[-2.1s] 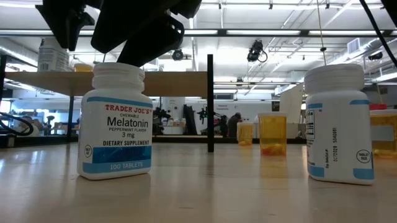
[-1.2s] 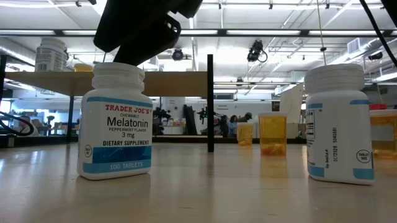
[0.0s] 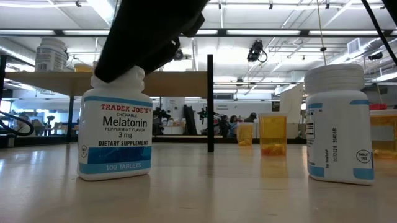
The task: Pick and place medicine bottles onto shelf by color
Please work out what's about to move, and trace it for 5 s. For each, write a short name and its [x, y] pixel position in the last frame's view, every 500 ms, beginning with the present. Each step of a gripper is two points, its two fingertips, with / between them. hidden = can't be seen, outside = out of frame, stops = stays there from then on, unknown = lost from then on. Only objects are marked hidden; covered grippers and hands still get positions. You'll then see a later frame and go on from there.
white melatonin bottle: [115, 121] [106, 96] [91, 53] [108, 33] [175, 46] [189, 61] [190, 67] stops
robot's right gripper: [104, 81]/[114, 92] [107, 92]/[118, 101] [97, 75]/[110, 87] outside/[117, 2] [171, 35]/[181, 41] [184, 55]/[193, 58] [182, 61]/[192, 64] [185, 49]/[199, 54] [213, 24]/[227, 33] [245, 37]/[257, 47] [267, 94]/[274, 99]

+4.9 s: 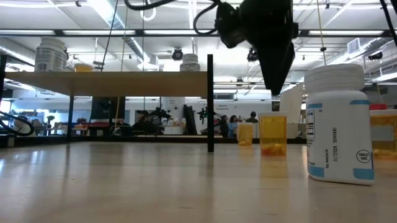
amber pill bottle: [273, 134] [273, 134] [273, 134] [273, 134] [273, 134] [273, 134] [273, 134] [272, 134] [273, 122] [273, 101] [230, 31]
robot's right gripper: [269, 90]/[275, 96] [272, 108]/[276, 108] [274, 121]/[277, 119] [278, 124]/[278, 122] [273, 107]/[274, 107] [268, 104]/[270, 107] [269, 118]/[272, 118] [268, 126]/[272, 125] [268, 125]/[271, 125] [273, 101]/[276, 107] [219, 10]/[230, 27]

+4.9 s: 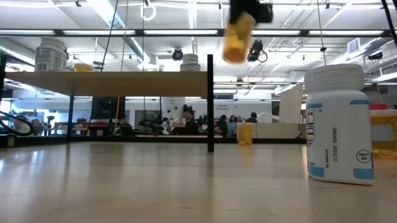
amber pill bottle: [238, 38] [196, 6] [166, 7] [187, 45] [188, 50] [189, 51] [187, 52] [186, 57] [184, 60] stops
robot's left gripper: outside outside outside outside outside [151, 30]/[154, 26] [115, 25]/[117, 22] [110, 17]/[113, 13] [110, 17]/[112, 13] [113, 14]/[116, 9] outside
robot's right gripper: [232, 25]/[240, 40] outside/[205, 8] outside/[176, 11] [183, 33]/[193, 44] [185, 39]/[194, 48] [187, 40]/[194, 49] [185, 39]/[192, 48] [188, 49]/[195, 58] [184, 48]/[193, 57] [198, 30]/[207, 41] [227, 7]/[236, 23]

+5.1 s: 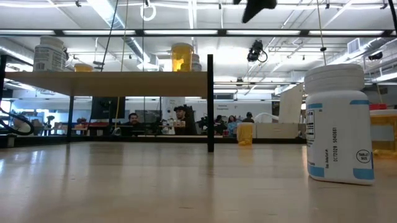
white bottle with blue-striped label: [339, 125] [339, 125] [339, 125] [339, 125] [339, 125] [339, 125] [339, 124] [342, 124] [345, 124] [346, 121] [277, 27]
robot's left gripper: outside outside outside [287, 15]/outside [296, 45]/outside [316, 79]/outside [318, 92]/[392, 68] [321, 96]/[390, 74] [328, 92]/[379, 73] [330, 86]/[380, 65] [278, 16]/outside
robot's right gripper: [236, 4]/[245, 22] outside outside outside stops

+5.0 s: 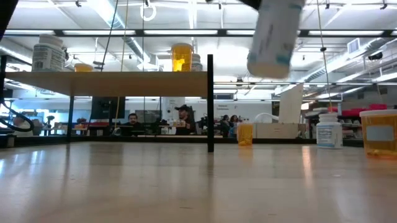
white bottle with blue-striped label: [277, 27] [202, 1] [130, 3] [105, 42] [119, 66] [120, 66] [118, 66] [123, 70] stops
robot's left gripper: [278, 16]/outside outside outside [109, 36]/[116, 33] [124, 62]/[130, 60] [126, 65]/[132, 63] [125, 61]/[131, 58] [123, 62]/[130, 59] [133, 49]/[140, 44] [152, 42]/[159, 36] [151, 63]/[154, 62]

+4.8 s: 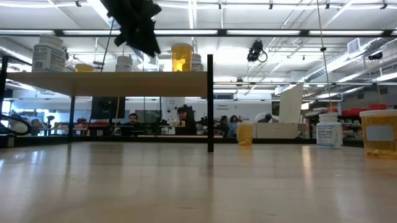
white bottle with blue-striped label: [123, 70] [123, 70] [120, 70] [116, 70] [113, 71] stops
robot's left gripper: [154, 58]/[159, 55] [146, 66]/[148, 65] [137, 69]/[140, 68] [156, 47]/[158, 45] [156, 12]/[159, 8] outside outside outside outside outside outside
robot's right gripper: outside outside outside outside [269, 33]/[281, 37] [291, 74]/[306, 79] [314, 99]/[331, 97] [323, 116]/[342, 112] [323, 123]/[343, 119] [324, 123]/[338, 121] [327, 122]/[337, 120]

